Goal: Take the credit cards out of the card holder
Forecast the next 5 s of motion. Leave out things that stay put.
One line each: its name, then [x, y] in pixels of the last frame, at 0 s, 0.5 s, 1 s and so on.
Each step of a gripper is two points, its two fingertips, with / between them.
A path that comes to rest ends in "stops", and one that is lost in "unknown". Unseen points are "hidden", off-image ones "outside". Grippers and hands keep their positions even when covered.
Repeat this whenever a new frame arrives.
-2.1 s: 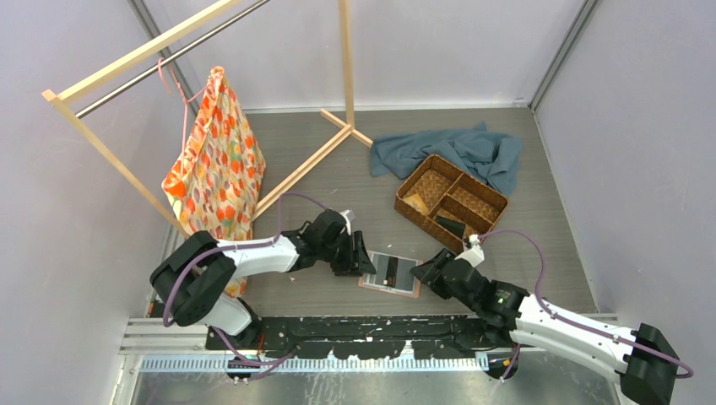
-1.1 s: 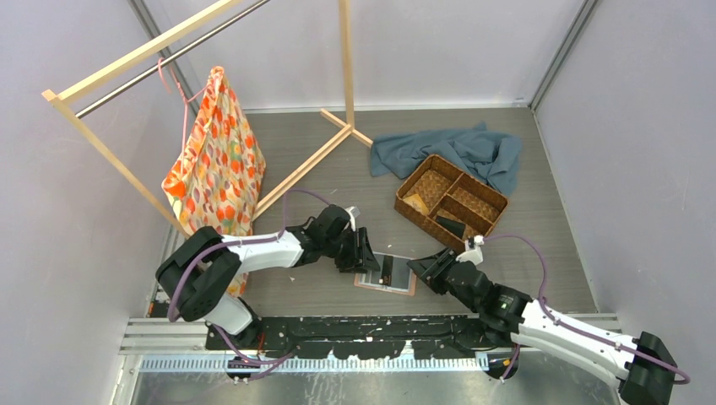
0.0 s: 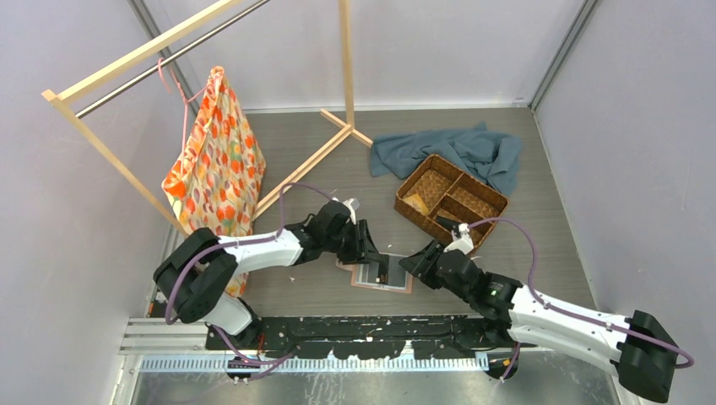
robot's left gripper: [370, 261]/[381, 258] [369, 262]/[379, 259] [370, 262]/[379, 259] [372, 262]/[380, 258] [375, 263]/[382, 260] [376, 263]/[383, 260] [374, 265]/[382, 263] [367, 272]/[375, 270] [364, 277]/[373, 276] stops
robot's right gripper: [401, 262]/[410, 268] [391, 262]/[401, 269] [385, 259]/[395, 266] [384, 258]/[393, 266] [388, 258]/[396, 267] stops

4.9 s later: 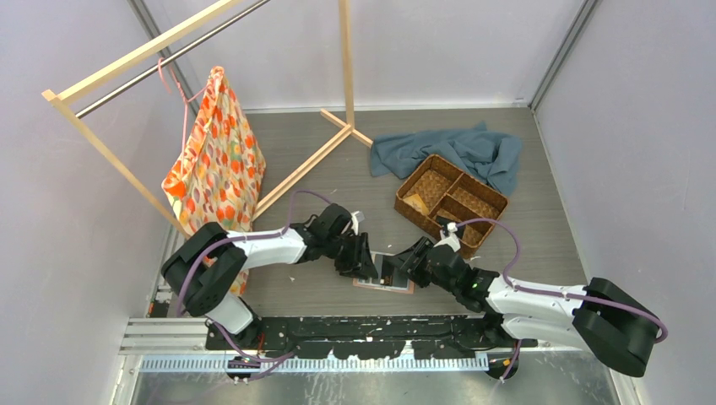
robot's left gripper: [368, 278]/[378, 276] [374, 280]/[383, 278] [379, 280]/[387, 278] [382, 278]/[390, 275] [376, 273]/[385, 271] [376, 265]/[385, 263] [382, 263]/[391, 260] [386, 262]/[394, 260] [386, 259]/[394, 257] [390, 262]/[398, 259] [390, 265]/[398, 262]
robot's right gripper: [390, 260]/[399, 268] [390, 260]/[399, 268] [390, 260]/[399, 268] [393, 262]/[403, 270] [394, 260]/[404, 268] [400, 250]/[411, 258] [398, 246]/[409, 253] [400, 255]/[410, 262] [399, 263]/[406, 271] [401, 280]/[410, 290] [396, 276]/[403, 288]

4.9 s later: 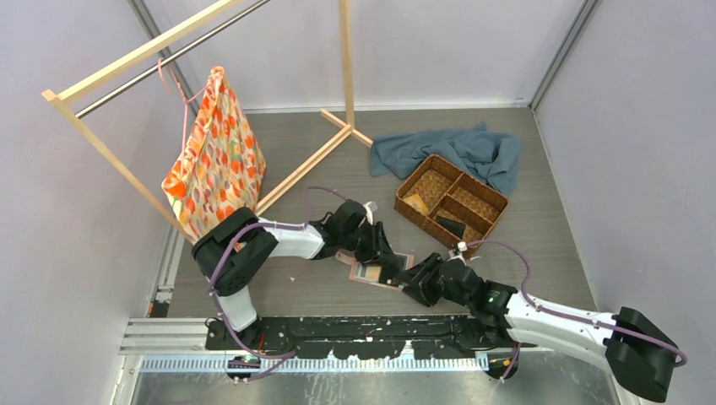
robot's left gripper: [390, 264]/[398, 262] [391, 266]/[398, 263] [400, 250]/[408, 249] [396, 257]/[404, 256] [395, 257]/[403, 256] [395, 258]/[403, 257] [394, 258]/[402, 257] stops

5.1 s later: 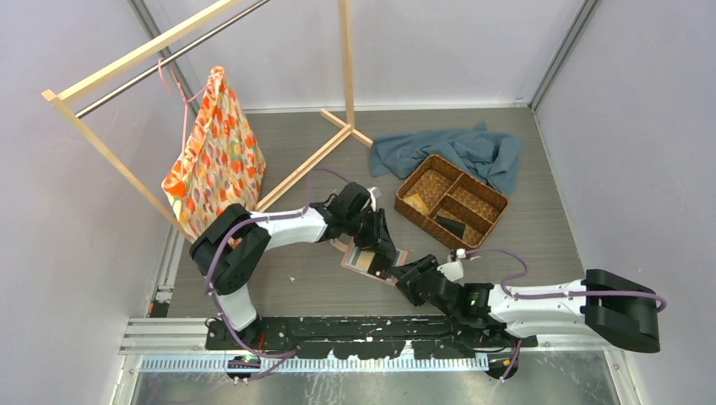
robot's left gripper: [386, 251]/[394, 249] [373, 229]/[380, 227] [372, 230]/[379, 228] [354, 249]/[361, 247] [359, 236]/[368, 234] [375, 249]/[384, 247] stops

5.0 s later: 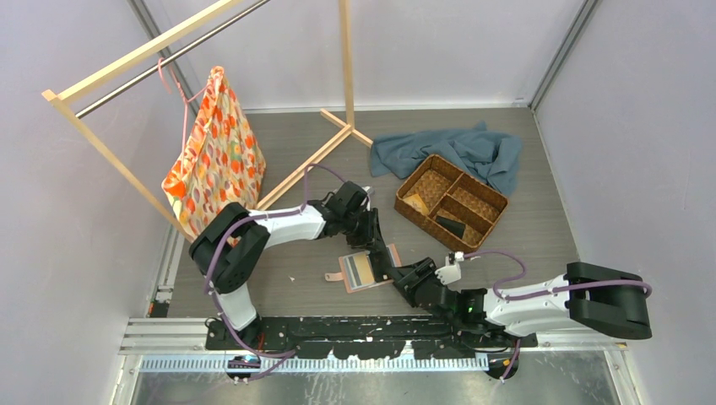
black credit card: [381, 265] [381, 266] [381, 268] [381, 271] [383, 273] [397, 264] [449, 225] [470, 210] [449, 199] [441, 198] [449, 200]
robot's left gripper: [377, 249]/[385, 248] [378, 251]/[386, 249] [380, 253]/[388, 252] [381, 256]/[389, 255] [378, 260]/[386, 259] [375, 237]/[384, 236] [354, 221]/[364, 219] [355, 226]/[365, 224] [344, 228]/[353, 226] [341, 229]/[350, 226] [345, 219]/[353, 218]
robot's right gripper: [388, 270]/[394, 281] [388, 270]/[395, 281] [388, 270]/[395, 281] [389, 274]/[392, 279] [390, 275]/[390, 275] [403, 269]/[403, 269] [469, 224]/[469, 224] [475, 216]/[475, 216] [443, 204]/[443, 204] [445, 199]/[445, 199] [458, 199]/[458, 199]

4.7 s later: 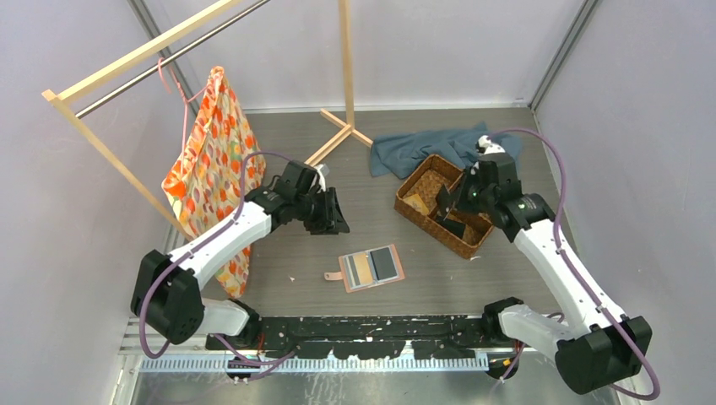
black credit card: [443, 201] [455, 199] [460, 207] [460, 218] [456, 224] [453, 226] [453, 226] hidden [453, 226] stops
robot's left gripper: [339, 231]/[348, 229] [344, 201]/[353, 200] [337, 198]/[347, 196] [341, 198]/[352, 195] [341, 196]/[352, 193] [339, 196]/[354, 193] [322, 221]/[340, 218] [325, 261]/[338, 255] [342, 257]/[353, 251] [342, 261]/[353, 255] [345, 263]/[355, 257]
robot's right gripper: [450, 199]/[450, 199] [463, 198]/[463, 198] [470, 201]/[470, 201] [470, 213]/[470, 213] [461, 217]/[461, 217] [470, 214]/[488, 219] [428, 213]/[458, 210] [395, 269]/[417, 266] [393, 260]/[398, 260] [384, 257]/[391, 257] [388, 256]/[395, 256]

